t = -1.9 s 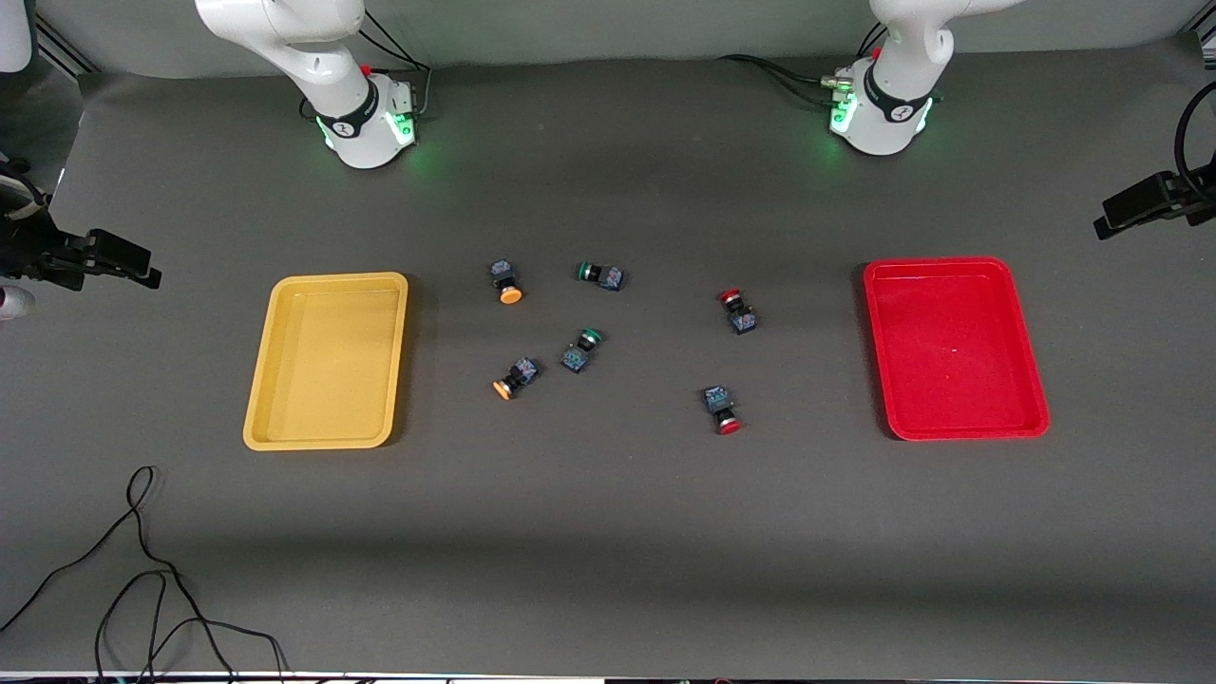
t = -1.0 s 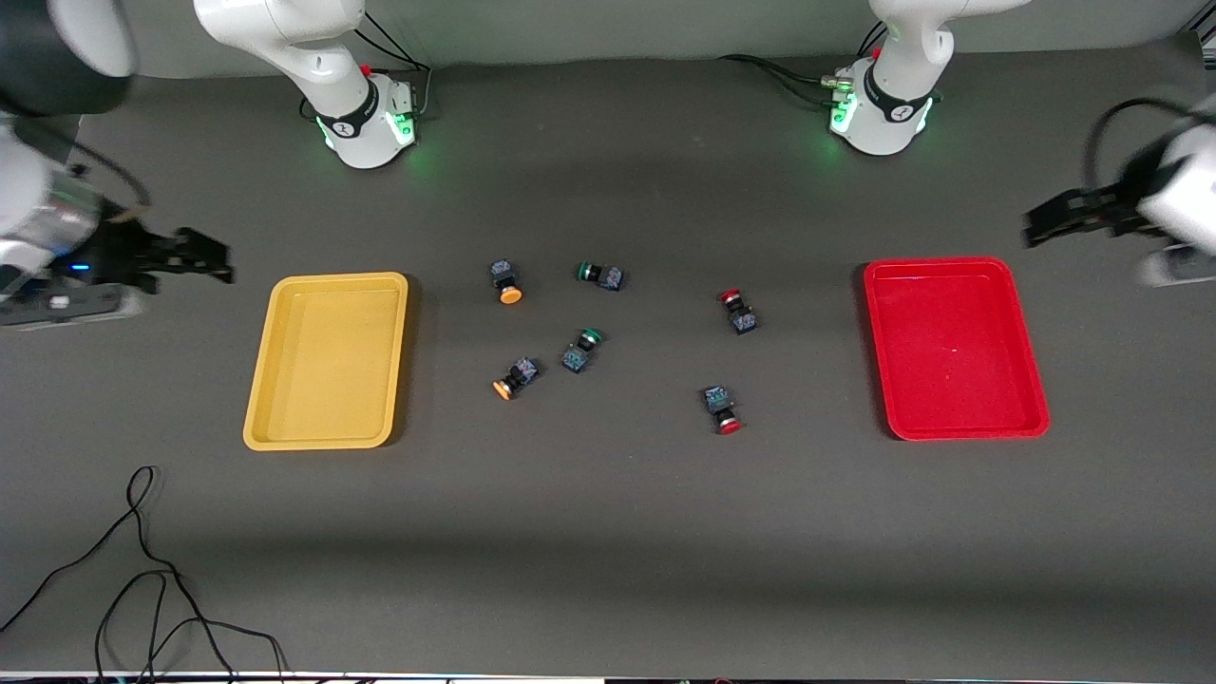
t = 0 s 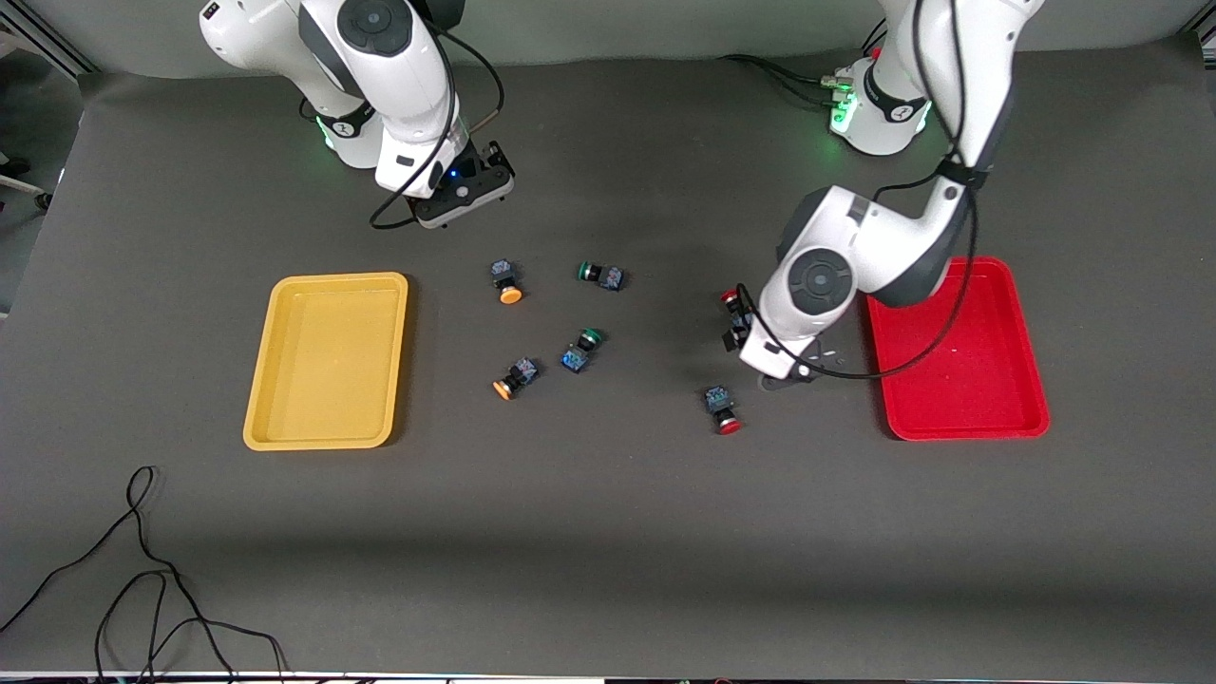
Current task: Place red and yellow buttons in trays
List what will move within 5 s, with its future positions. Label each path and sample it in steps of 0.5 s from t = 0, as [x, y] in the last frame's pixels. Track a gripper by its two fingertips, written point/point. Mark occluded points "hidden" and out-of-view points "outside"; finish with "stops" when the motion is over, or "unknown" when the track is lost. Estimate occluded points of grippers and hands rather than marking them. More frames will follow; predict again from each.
yellow push button: [505, 281] [505, 281] [505, 281] [505, 283] hidden [365, 312] [337, 327] [289, 352] [296, 369] stops
red push button: [737, 312] hidden hidden hidden [889, 325] [907, 324] [920, 318] [920, 310] [918, 315] hidden hidden
robot's left gripper: [743, 344]/[794, 329] [719, 333]/[765, 317] [721, 327]/[741, 320] [724, 326]/[743, 319] [807, 337]/[830, 327] [927, 347]/[951, 340] [920, 334]/[943, 328] [912, 328]/[939, 322] [897, 335]/[950, 323] [791, 390]/[838, 363] [718, 408]/[757, 375]
robot's right gripper: [443, 223]/[496, 198] [465, 271]/[510, 250] [476, 297]/[519, 281] [493, 298]/[510, 292] [496, 292]/[512, 288] [435, 299]/[455, 299] [251, 348]/[271, 347] [282, 366]/[298, 364] [272, 385]/[305, 380] [235, 377]/[291, 370] [341, 356]/[400, 364]

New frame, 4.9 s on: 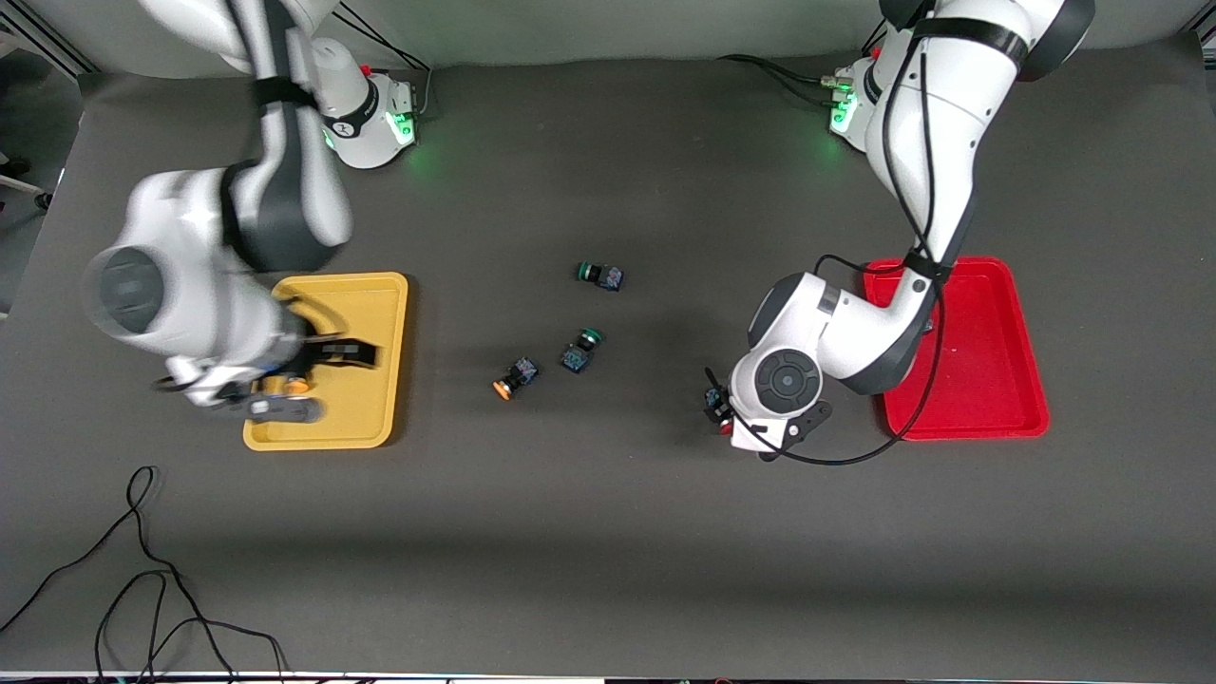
yellow push button: [517, 378] [517, 378] [517, 378] [517, 378] [521, 376] [491, 363] [405, 346] [287, 369] [309, 371] [330, 374] [348, 376]
red push button: [720, 408] hidden hidden hidden [925, 378] [981, 355] [969, 348] stops
robot's left gripper: [723, 404]/[764, 372] [708, 422]/[745, 390] [716, 417]/[732, 403] [768, 406]/[786, 392] [965, 380]/[988, 369] [961, 353]/[983, 346] [962, 349]/[1002, 339] [1042, 339]/[1109, 323] [1062, 294]/[1142, 284] stops
robot's right gripper: [310, 359]/[370, 363] [466, 345]/[511, 374] [494, 354]/[531, 383] [507, 360]/[541, 388] [514, 371]/[532, 384] [506, 351]/[525, 362] [390, 330]/[416, 332] [272, 359]/[295, 352] [339, 364]/[358, 358] [322, 380]/[362, 368] [283, 369]/[336, 358]

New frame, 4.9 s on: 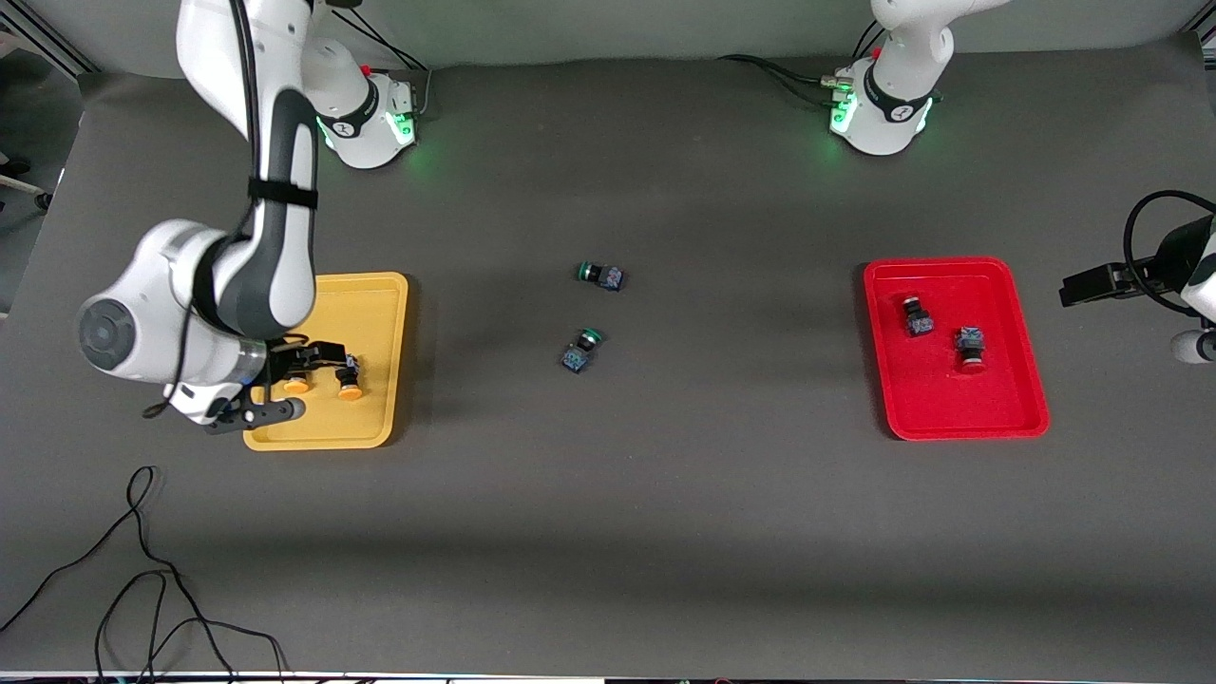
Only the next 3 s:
robot's left gripper: [1067, 298]/[1146, 287] [1065, 299]/[1144, 288] [1055, 299]/[1131, 287] [1039, 295]/[1114, 282] stops
robot's right gripper: [288, 373]/[340, 362] [249, 348]/[311, 337] [214, 325]/[279, 322] [152, 295]/[216, 291] [118, 283]/[183, 280] [98, 284]/[168, 282] [97, 282]/[166, 284]

